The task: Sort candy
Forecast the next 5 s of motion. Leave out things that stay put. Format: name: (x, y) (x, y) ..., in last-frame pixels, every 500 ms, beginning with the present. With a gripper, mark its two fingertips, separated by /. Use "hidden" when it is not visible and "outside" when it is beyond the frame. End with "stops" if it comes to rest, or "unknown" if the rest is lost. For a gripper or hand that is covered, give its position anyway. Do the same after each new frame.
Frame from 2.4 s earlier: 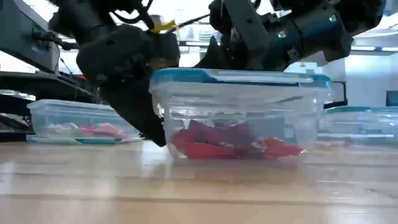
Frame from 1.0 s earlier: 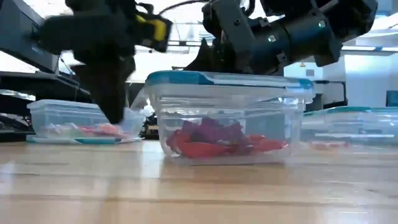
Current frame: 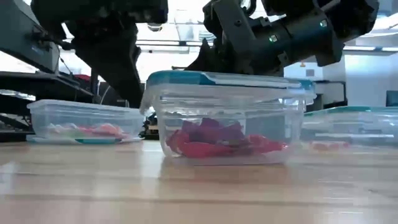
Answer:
lidded container of red and purple candy: (228, 116) (234, 116) (234, 116) (231, 115) (232, 116) (233, 116) (233, 116) (233, 116) (216, 117) (211, 118) (215, 118)
robot's left gripper: (153, 96)/(153, 96) (175, 96)/(175, 96) (179, 104)/(179, 105) (175, 109)/(176, 110) (151, 95)/(151, 95) (164, 53)/(164, 51) (231, 35)/(237, 28) (207, 81)/(211, 76) (198, 89)/(200, 87) (234, 57)/(238, 52) (266, 88)/(272, 84)
robot's right gripper: (170, 118)/(170, 118) (171, 119)/(171, 119) (169, 117)/(169, 117) (167, 115)/(167, 115) (165, 99)/(165, 99) (205, 17)/(205, 17) (299, 64)/(299, 64) (288, 89)/(288, 89) (288, 94)/(288, 94) (284, 98)/(284, 98) (283, 98)/(283, 98)

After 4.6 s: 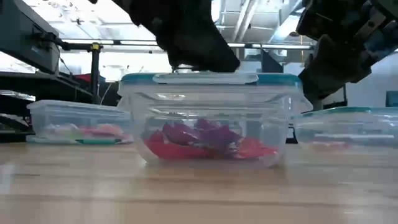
lidded container of red and purple candy: (210, 118) (216, 118) (226, 118) (223, 116) (220, 115) (230, 118) (225, 119) (224, 119) (234, 118) (240, 118) (241, 118)
robot's left gripper: (238, 62)/(242, 57) (269, 94)/(275, 91) (270, 113)/(276, 111) (269, 115)/(274, 114) (269, 114)/(274, 114) (285, 88)/(292, 87) (177, 7)/(176, 3) (139, 79)/(137, 75) (166, 123)/(164, 122) (146, 122)/(144, 119) (177, 123)/(177, 121)
robot's right gripper: (283, 98)/(283, 98) (283, 100)/(283, 100) (296, 120)/(296, 120) (284, 126)/(284, 126) (262, 134)/(262, 134) (297, 81)/(297, 81) (231, 7)/(231, 7) (182, 83)/(182, 83) (181, 105)/(181, 105) (185, 114)/(185, 114) (185, 118)/(185, 118)

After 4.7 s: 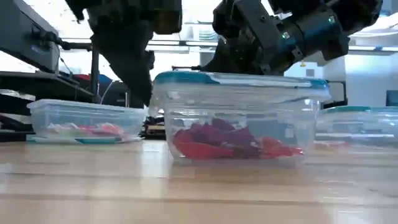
lidded container of red and purple candy: (239, 118) (243, 118) (246, 118) (249, 119) (249, 119) (215, 120) (215, 120) (226, 119) (237, 118) (246, 118) (251, 121)
robot's left gripper: (163, 95)/(162, 90) (183, 129)/(184, 128) (131, 134)/(129, 135) (160, 54)/(161, 50) (189, 81)/(192, 78) (217, 69)/(222, 61) (162, 61)/(162, 60) (169, 118)/(168, 118) (181, 116)/(178, 115) (163, 127)/(160, 127) (203, 48)/(204, 43)
robot's right gripper: (185, 116)/(185, 116) (181, 123)/(181, 123) (179, 100)/(179, 100) (233, 25)/(233, 25) (257, 94)/(257, 94) (258, 85)/(258, 85) (213, 49)/(213, 49) (184, 108)/(184, 108) (189, 122)/(189, 122) (188, 113)/(188, 113) (249, 29)/(249, 29)

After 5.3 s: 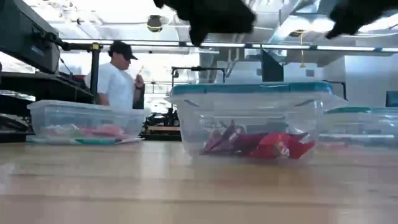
lidded container of red and purple candy: (251, 121) (267, 122) (275, 119) (264, 103) (262, 91) (258, 112) (241, 114) (237, 116) (236, 118) (256, 120) (252, 120)
robot's left gripper: (253, 18)/(256, 9) (292, 87)/(297, 83) (300, 105)/(305, 103) (290, 121)/(294, 119) (292, 119)/(297, 117) (289, 80)/(294, 77) (246, 37)/(254, 26) (229, 84)/(237, 80) (209, 98)/(213, 99) (234, 60)/(240, 60) (263, 66)/(272, 61)
robot's right gripper: (326, 37)/(326, 37) (348, 98)/(348, 98) (334, 118)/(334, 118) (300, 117)/(300, 117) (302, 127)/(302, 127) (318, 110)/(318, 110) (314, 102)/(314, 102) (296, 74)/(296, 74) (309, 86)/(309, 86) (295, 33)/(295, 33) (302, 102)/(302, 102)

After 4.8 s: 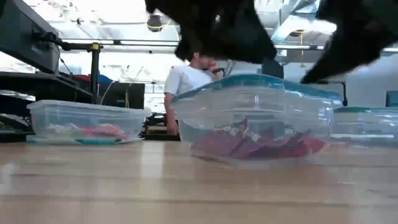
lidded container of red and purple candy: (256, 120) (248, 120) (246, 120) (224, 121) (223, 121) (196, 121) (230, 125) (264, 129) stops
robot's left gripper: (267, 47)/(277, 41) (251, 96)/(258, 93) (261, 99)/(267, 96) (270, 127)/(276, 125) (272, 105)/(277, 102) (203, 20)/(206, 13) (121, 47)/(122, 45) (110, 65)/(113, 65) (88, 100)/(91, 102) (102, 96)/(105, 95) (98, 116)/(101, 117)
robot's right gripper: (302, 82)/(302, 82) (305, 107)/(305, 107) (307, 122)/(307, 122) (276, 131)/(276, 131) (313, 116)/(313, 116) (236, 25)/(236, 25) (226, 114)/(226, 114) (250, 76)/(250, 76) (255, 53)/(255, 53) (263, 57)/(263, 57) (263, 56)/(263, 56)

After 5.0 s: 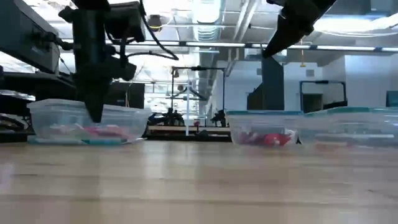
clear container of pink candy: (89, 121) (123, 81) (158, 40) (180, 107) (171, 121) stops
clear lid with teal rim: (86, 141) (90, 141) (95, 141) (95, 141) (95, 141) (96, 140) (103, 124) (119, 86) (136, 48) (158, 16) (187, 5)
robot's left gripper: (98, 116)/(101, 117) (102, 90)/(102, 90) outside (124, 95)/(117, 91) (99, 59)/(87, 59) (114, 107)/(110, 108) (112, 150)/(110, 152) (122, 106)/(122, 106) outside outside outside
robot's right gripper: (263, 56)/(263, 56) (275, 48)/(275, 48) (308, 25)/(308, 25) (312, 25)/(312, 25) (311, 28)/(311, 28) (295, 62)/(295, 62) (290, 70)/(290, 70) (286, 71)/(286, 71) (266, 59)/(266, 59) (235, 22)/(236, 31) (219, 8)/(218, 21)

